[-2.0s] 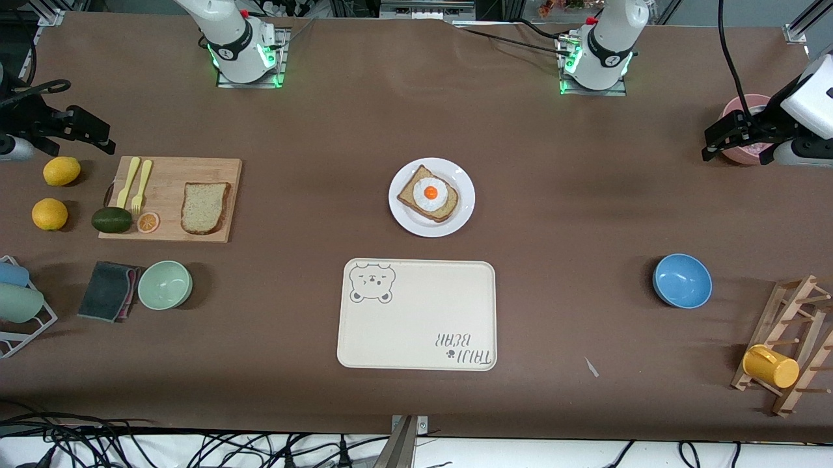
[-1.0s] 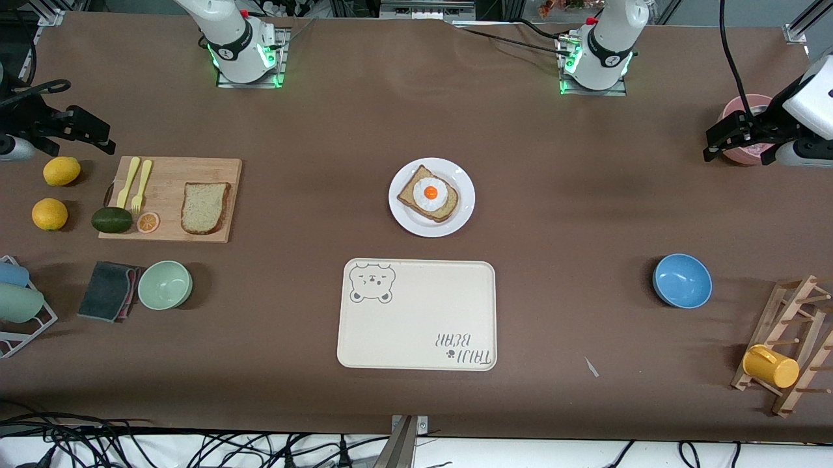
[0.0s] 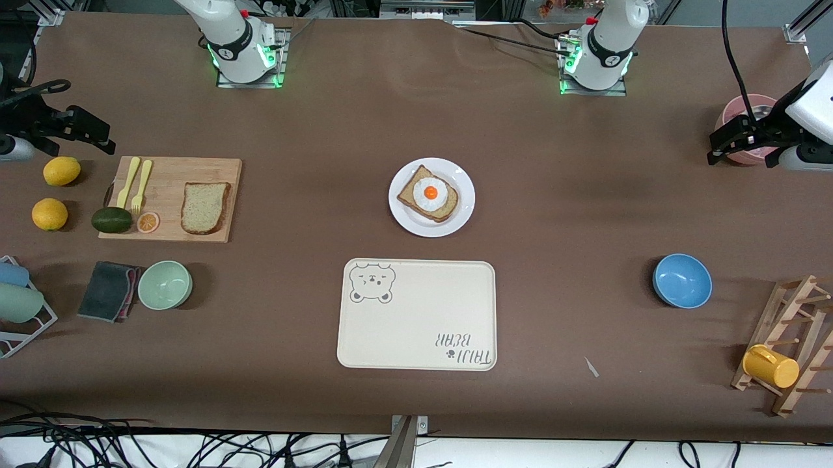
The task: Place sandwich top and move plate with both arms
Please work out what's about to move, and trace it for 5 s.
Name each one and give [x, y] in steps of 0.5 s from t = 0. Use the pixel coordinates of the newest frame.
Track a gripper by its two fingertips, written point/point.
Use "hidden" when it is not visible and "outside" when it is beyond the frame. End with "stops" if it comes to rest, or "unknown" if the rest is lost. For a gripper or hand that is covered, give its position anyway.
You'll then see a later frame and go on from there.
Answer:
plain bread slice: [204, 208] [204, 208] [204, 208] [204, 208] [204, 208] [204, 208] hidden hidden hidden [269, 203] [359, 196]
robot's right gripper: [59, 151]/[111, 150] [60, 152]/[112, 150] [106, 173]/[152, 170] [149, 216]/[190, 220] [178, 216]/[213, 227] [197, 210]/[228, 220] [203, 214]/[220, 219] [212, 217]/[215, 218] [220, 214]/[223, 215] [284, 206]/[287, 206] [370, 195]/[373, 195]

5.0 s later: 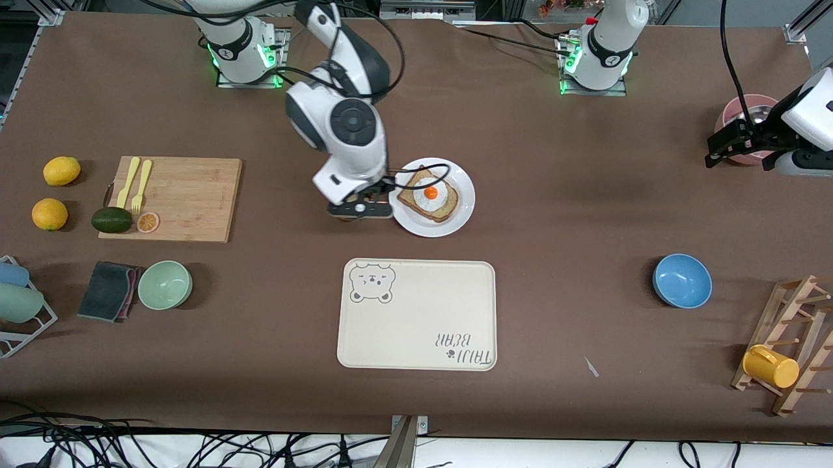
plain bread slice: [357, 196] [389, 195] [421, 194] stops
robot's left gripper: [708, 162]/[761, 165] [708, 162]/[761, 165] [708, 162]/[761, 165] [709, 162]/[761, 165] [709, 162]/[762, 165] [708, 163]/[761, 166] [702, 174]/[752, 177] [696, 177]/[743, 180] [690, 186]/[732, 188] [657, 190]/[695, 191] [621, 193]/[647, 197]
robot's right gripper: [363, 195]/[366, 196] [424, 190]/[427, 190] [439, 192]/[442, 192] [437, 198]/[449, 198] [419, 204]/[455, 206] [356, 223]/[397, 225] [263, 246]/[308, 243] [151, 236]/[198, 229] [66, 181]/[112, 179] [45, 166]/[94, 165] [42, 161]/[91, 160]

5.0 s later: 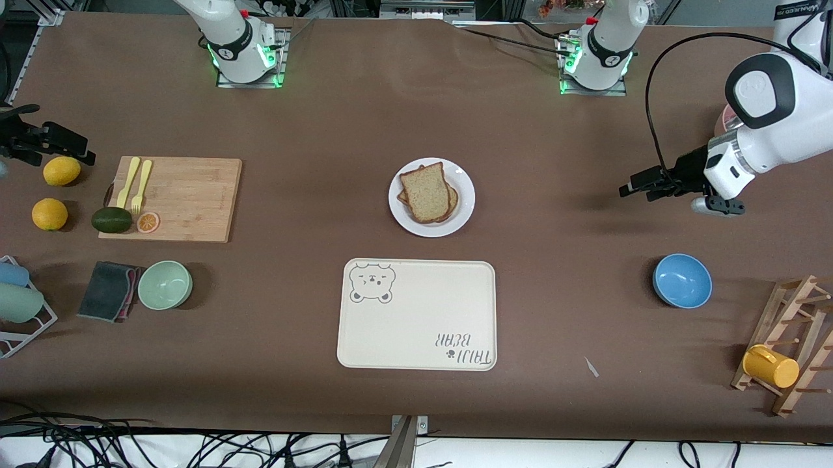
robot's left gripper: [621, 193]/[646, 197] [605, 194]/[625, 199] [587, 198]/[604, 205] [558, 193]/[571, 203] [546, 196]/[558, 207] [524, 192]/[536, 205] [504, 191]/[515, 202] [494, 187]/[503, 199] [474, 183]/[483, 196] [465, 192]/[473, 201] [465, 192]/[471, 199]

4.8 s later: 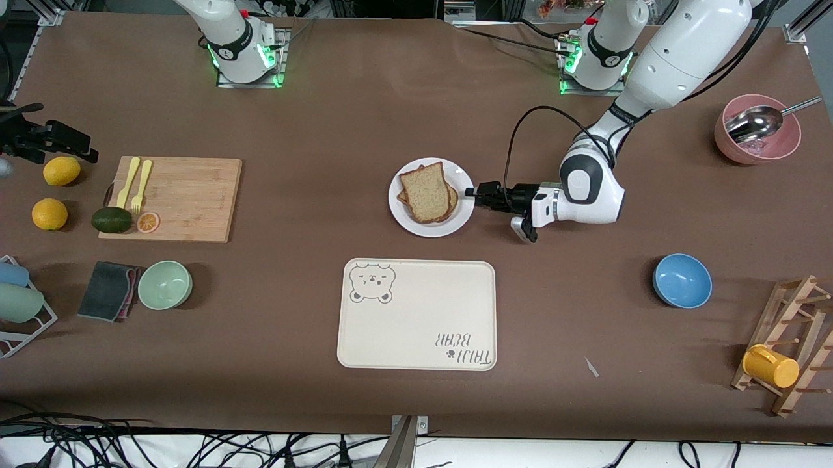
plain bread slice: [426, 192] [426, 192] [425, 192] [424, 192] [424, 192] [424, 192] [423, 192] [424, 194] [425, 196] [428, 204] [428, 219]
white round plate: [432, 198] [432, 198] [431, 197] [429, 196] [429, 196] [429, 196] [429, 196] [430, 197] [431, 199] [432, 208] [433, 222]
toast with fried egg: [428, 195] [428, 195] [427, 195] [427, 195] [427, 195] [427, 195] [426, 195] [426, 196] [427, 196] [428, 205] [429, 219]
robot's left gripper: [465, 192]/[471, 200] [464, 191]/[470, 198] [462, 191]/[466, 196] [461, 191]/[465, 195] [463, 194]/[466, 198] [462, 194]/[465, 198] [459, 197]/[462, 199] [460, 198]/[461, 199] [462, 200]/[462, 201] [464, 207]/[465, 208] [467, 221]/[467, 221]

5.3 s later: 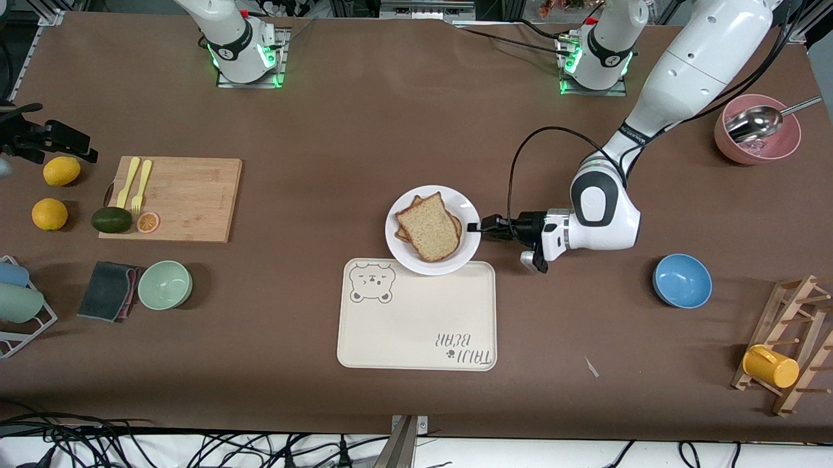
plain bread slice: [428, 227] [424, 247] [423, 267] [421, 280] [419, 293] [412, 299] stops
white round plate: [433, 230] [428, 250] [428, 268] [426, 281] [424, 294] [417, 300] stops
toast with fried egg: [429, 227] [424, 246] [423, 265] [421, 278] [419, 290] [412, 297] stops
robot's left gripper: [467, 227]/[468, 228] [464, 246]/[465, 246] [463, 261]/[463, 261] [460, 273]/[461, 274] [458, 286]/[459, 286] [450, 292]/[451, 292] stops

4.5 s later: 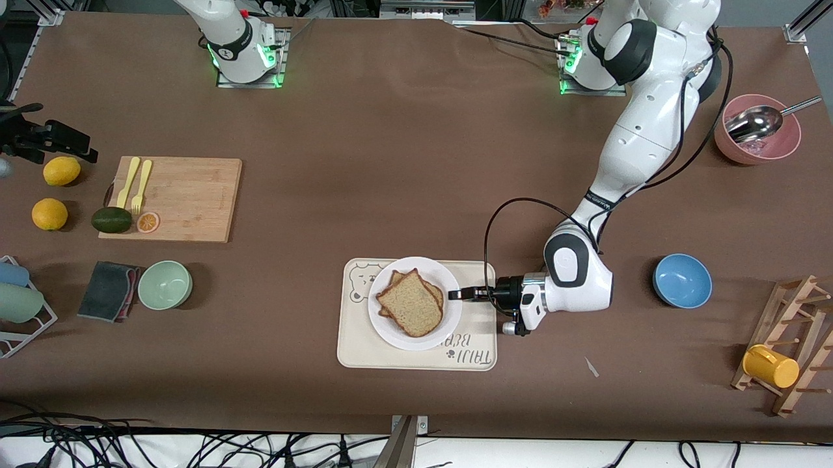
robot's left gripper: [447, 295]/[448, 295] [446, 295]/[449, 295] [443, 293]/[447, 294] [445, 296]/[450, 296] [453, 299]/[457, 300] [465, 297]/[470, 298] [501, 277]/[513, 284] [582, 250]/[613, 261] [666, 199]/[712, 207] [710, 140]/[765, 148] [726, 130]/[783, 138]

